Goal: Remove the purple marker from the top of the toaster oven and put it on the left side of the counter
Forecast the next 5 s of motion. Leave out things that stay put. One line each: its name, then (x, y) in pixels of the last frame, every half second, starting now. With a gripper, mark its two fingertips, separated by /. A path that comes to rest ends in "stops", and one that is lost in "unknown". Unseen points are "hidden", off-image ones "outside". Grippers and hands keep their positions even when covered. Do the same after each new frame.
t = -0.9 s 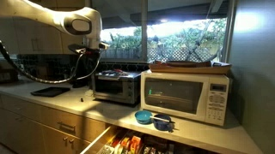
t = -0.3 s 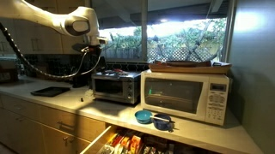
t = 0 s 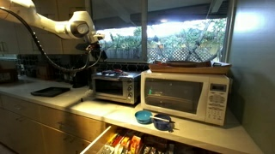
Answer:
gripper: (106, 64)/(99, 62) (106, 63)/(99, 61) (106, 65)/(100, 63) (107, 70)/(102, 67) (108, 70)/(102, 68) (109, 72)/(104, 70) (109, 71)/(104, 69) (108, 71)/(103, 68) (108, 72)/(104, 70) (108, 73)/(106, 72) (104, 71)/(102, 71)

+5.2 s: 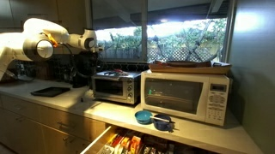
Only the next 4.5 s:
purple marker: (96, 68) (86, 64) (80, 70) (75, 77) (78, 83) (82, 89) (81, 92) (80, 93) (81, 94) (80, 97)
gripper: (97, 68)/(95, 68) (85, 65)/(82, 64) (82, 71)/(80, 70) (74, 80)/(72, 79) (78, 79)/(76, 79) (84, 89)/(83, 88) (82, 92)/(80, 92) (83, 92)/(82, 92) (83, 94)/(81, 94) (83, 78)/(78, 79)

